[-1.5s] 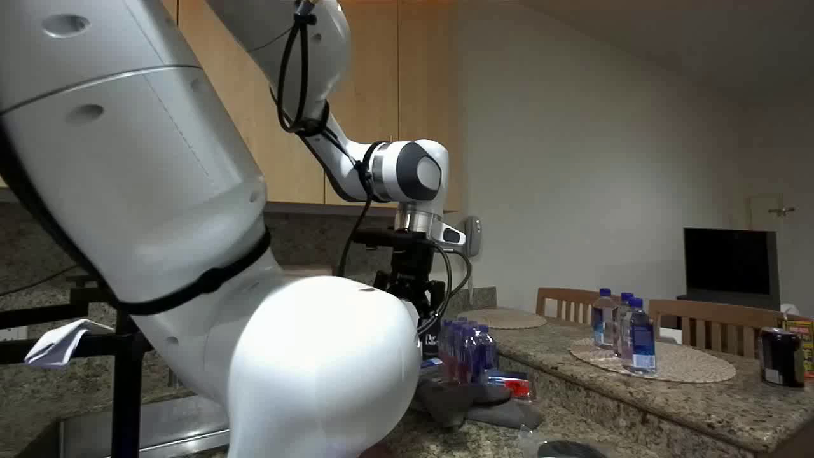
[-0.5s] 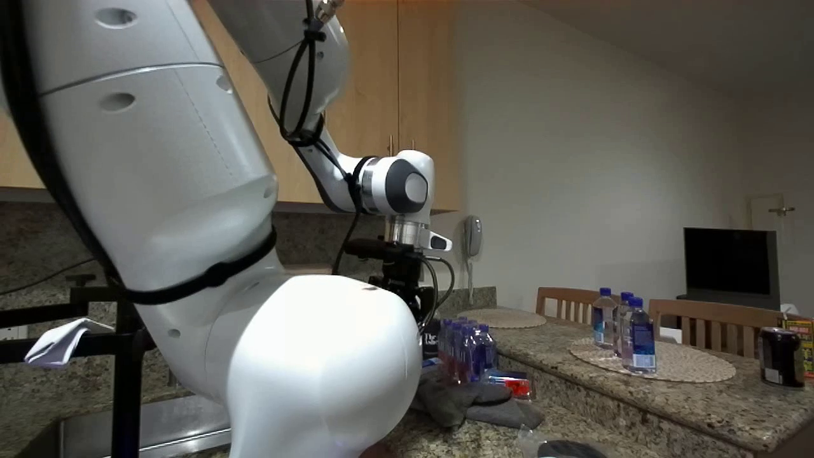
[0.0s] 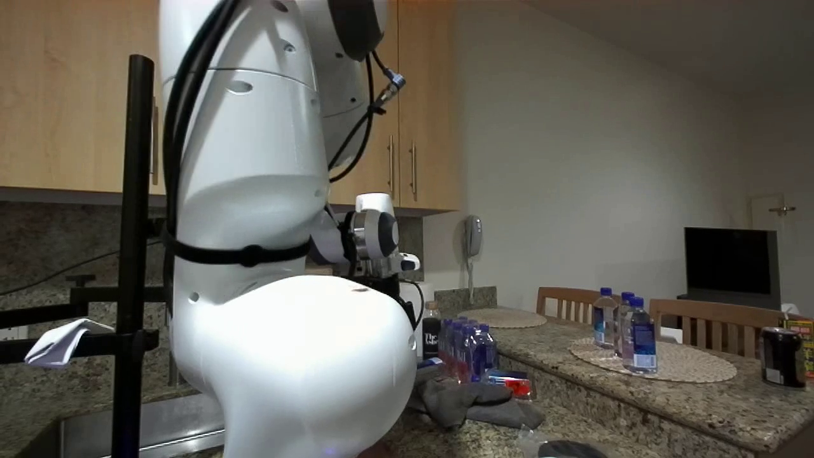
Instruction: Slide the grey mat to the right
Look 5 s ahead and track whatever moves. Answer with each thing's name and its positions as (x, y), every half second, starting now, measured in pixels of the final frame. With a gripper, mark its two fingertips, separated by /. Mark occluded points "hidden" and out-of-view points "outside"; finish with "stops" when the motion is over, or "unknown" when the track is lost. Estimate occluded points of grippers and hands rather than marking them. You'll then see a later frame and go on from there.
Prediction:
grey cloth mat: (473, 405) (473, 405) (473, 405) (473, 405) (473, 405) (473, 405) (473, 405) (472, 404) (469, 400) (464, 394) (462, 387)
gripper: (403, 345)/(376, 337) (440, 337)/(417, 335) (439, 339)/(417, 337) (444, 340)/(422, 339) (470, 346)/(447, 343) (481, 370)/(458, 364) (475, 395)/(454, 386) (468, 403)/(455, 396) (455, 394)/(452, 392) (443, 389)/(441, 387) (446, 363)/(443, 361)

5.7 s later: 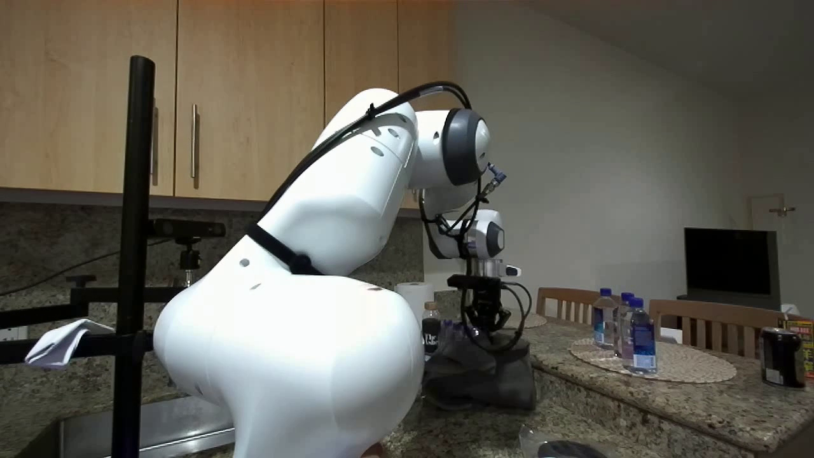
grey cloth mat: (481, 375) (505, 384) (525, 397) (545, 410) (570, 422) (599, 429) (624, 444) (623, 454) (588, 453) stops
gripper: (488, 344)/(484, 343) (520, 353)/(515, 352) (549, 360)/(543, 359) (573, 382)/(567, 381) (597, 402)/(589, 400) (625, 406)/(616, 403) (647, 432)/(638, 430) (676, 446)/(663, 444) (716, 445)/(670, 441) (729, 435)/(663, 430) (709, 406)/(648, 402)

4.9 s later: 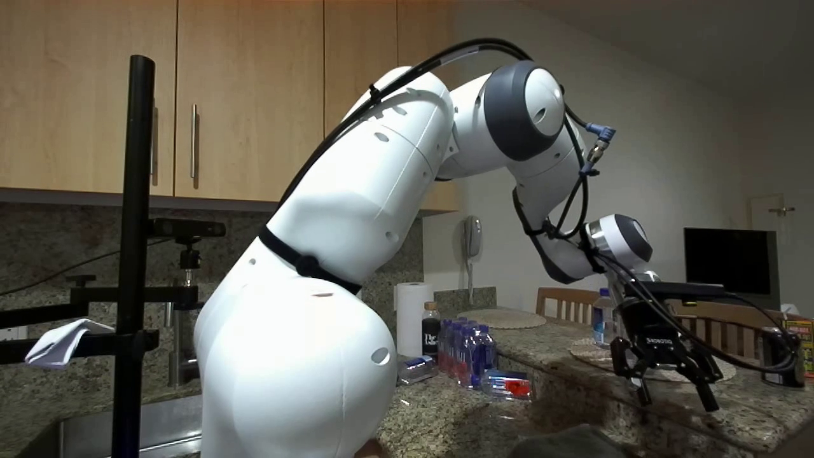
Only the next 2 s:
gripper: (714, 411)/(653, 407) (674, 391)/(617, 385) (622, 388)/(569, 383) (555, 382)/(511, 378) (522, 359)/(489, 356)

